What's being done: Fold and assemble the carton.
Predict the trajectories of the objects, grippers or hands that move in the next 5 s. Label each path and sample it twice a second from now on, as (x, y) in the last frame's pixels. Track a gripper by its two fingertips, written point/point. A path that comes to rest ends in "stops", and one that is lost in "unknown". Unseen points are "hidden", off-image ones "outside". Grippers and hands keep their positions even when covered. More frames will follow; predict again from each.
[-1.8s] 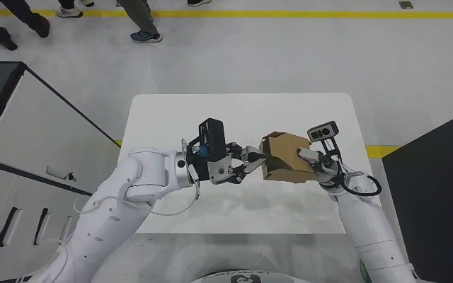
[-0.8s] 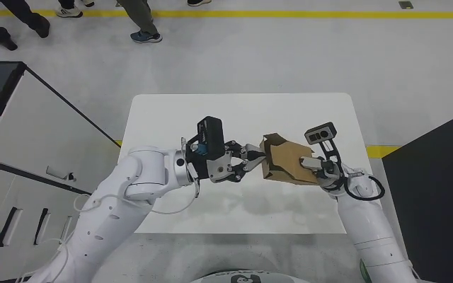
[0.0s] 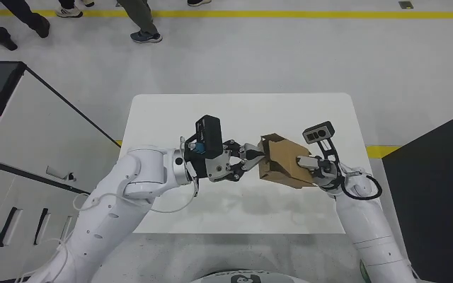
brown cardboard carton: (287, 161) (288, 161) (286, 163) (287, 163) (287, 166) (290, 167) (291, 167) (291, 168) (292, 167) (294, 167) (299, 165)
left gripper: (265, 154)/(265, 156) (267, 155)/(267, 157) (268, 158)/(268, 161) (272, 161)/(272, 163) (274, 166)/(274, 168) (274, 168)/(274, 170) (277, 170)/(277, 172) (280, 172)/(280, 174) (280, 171)/(280, 173) (280, 170)/(280, 172) (276, 161)/(276, 164)
right gripper: (297, 160)/(298, 163) (297, 152)/(298, 156) (295, 160)/(296, 163) (298, 159)/(299, 162) (297, 162)/(298, 165) (300, 163)/(301, 165) (301, 164)/(302, 166) (302, 165)/(303, 167) (304, 164)/(304, 167) (306, 164)/(307, 166) (314, 161)/(314, 164)

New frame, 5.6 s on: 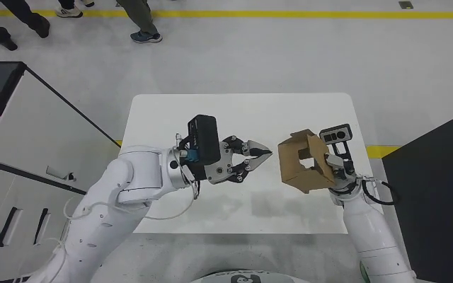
brown cardboard carton: (306, 161) (295, 166) (285, 170) (284, 173) (288, 176) (291, 179) (295, 181) (300, 180) (306, 179) (303, 180) (302, 181)
left gripper: (273, 151)/(273, 154) (286, 158)/(286, 160) (295, 164)/(295, 166) (297, 166)/(297, 168) (293, 162)/(293, 164) (289, 160)/(289, 162) (287, 158)/(287, 160) (290, 157)/(290, 159) (296, 162)/(296, 164) (297, 164)/(297, 166) (299, 166)/(299, 168)
right gripper: (326, 157)/(324, 161) (309, 162)/(308, 165) (297, 167)/(297, 170) (296, 169)/(296, 172) (299, 171)/(299, 174) (304, 174)/(303, 176) (309, 175)/(308, 178) (316, 174)/(315, 177) (325, 172)/(323, 175) (319, 172)/(317, 175) (317, 173)/(316, 176)

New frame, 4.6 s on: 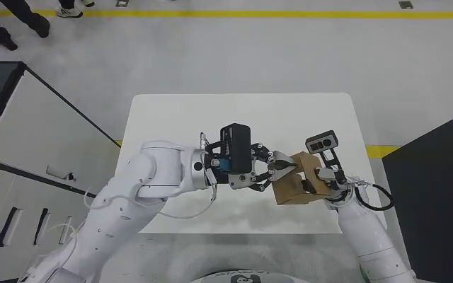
brown cardboard carton: (302, 180) (302, 181) (302, 183) (303, 184) (305, 180) (307, 172) (306, 168) (307, 169) (310, 173) stops
left gripper: (297, 164)/(297, 166) (299, 167)/(299, 169) (301, 170)/(301, 172) (301, 172)/(301, 174) (298, 167)/(298, 169) (296, 163)/(296, 165) (303, 172)/(303, 174) (312, 180)/(312, 182) (317, 185)/(317, 187) (321, 189)/(321, 191) (322, 190)/(322, 192)
right gripper: (317, 172)/(316, 175) (317, 174)/(316, 177) (317, 176)/(316, 179) (318, 177)/(316, 180) (322, 173)/(320, 176) (326, 166)/(325, 168) (325, 162)/(323, 164) (327, 164)/(325, 167) (332, 170)/(329, 173) (332, 174)/(330, 177) (333, 174)/(331, 177)

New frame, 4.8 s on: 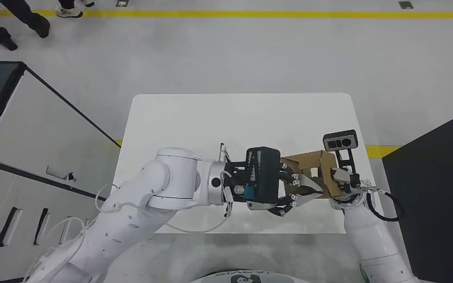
brown cardboard carton: (311, 175) (311, 178) (311, 178) (312, 178) (315, 178) (323, 177) (321, 181) (317, 184) stops
left gripper: (323, 192)/(323, 194) (321, 187)/(321, 190) (322, 193)/(322, 195) (322, 192)/(322, 194) (323, 190)/(323, 192) (318, 172)/(318, 174) (323, 166)/(323, 168) (329, 173)/(329, 175) (331, 177)/(331, 180) (329, 174)/(329, 176) (327, 173)/(327, 175)
right gripper: (333, 173)/(331, 176) (333, 175)/(331, 178) (333, 176)/(331, 179) (336, 176)/(334, 178) (339, 175)/(336, 177) (349, 174)/(346, 176) (348, 177)/(345, 179) (343, 179)/(341, 181) stops

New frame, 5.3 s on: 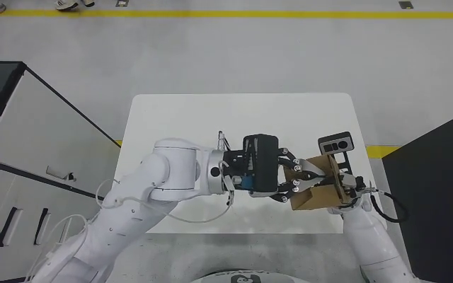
brown cardboard carton: (314, 182) (314, 180) (317, 174) (319, 174) (318, 174) (315, 172) (311, 171) (312, 169) (317, 167) stops
left gripper: (326, 175)/(326, 178) (320, 163)/(320, 166) (329, 178)/(329, 180) (337, 190)/(337, 192) (334, 178)/(334, 180) (326, 171)/(326, 174) (317, 167)/(317, 169) (313, 166)/(313, 168) (319, 169)/(319, 171) (324, 174)/(324, 176) (326, 175)/(326, 178)
right gripper: (341, 178)/(338, 180) (341, 177)/(338, 179) (345, 171)/(342, 173) (347, 172)/(344, 174) (343, 172)/(341, 174) (334, 171)/(332, 173) (323, 169)/(322, 171) (321, 167)/(321, 169) (331, 165)/(330, 168) (337, 167)/(336, 170) (339, 169)/(338, 172)

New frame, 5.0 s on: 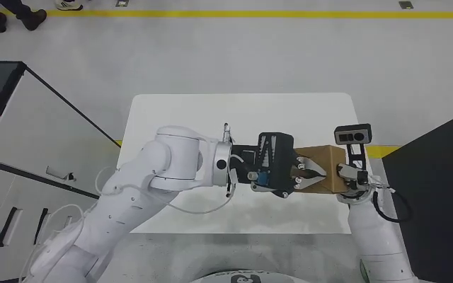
brown cardboard carton: (319, 170) (318, 171) (319, 171) (318, 173) (317, 174) (319, 170) (326, 168) (326, 165) (326, 161) (317, 162) (309, 165)
left gripper: (326, 175)/(326, 178) (324, 177)/(324, 179) (328, 181)/(328, 183) (330, 182)/(330, 184) (330, 179)/(330, 181) (319, 163)/(319, 165) (311, 149)/(311, 151) (313, 150)/(313, 152) (314, 151)/(314, 153) (318, 158)/(318, 161) (322, 166)/(322, 168)
right gripper: (339, 169)/(338, 172) (338, 169)/(337, 172) (340, 170)/(338, 173) (339, 171)/(338, 174) (338, 173)/(336, 175) (344, 169)/(343, 172) (355, 168)/(352, 171) (354, 164)/(351, 167) (354, 161)/(351, 163) (345, 161)/(342, 164) (335, 163)/(333, 166)

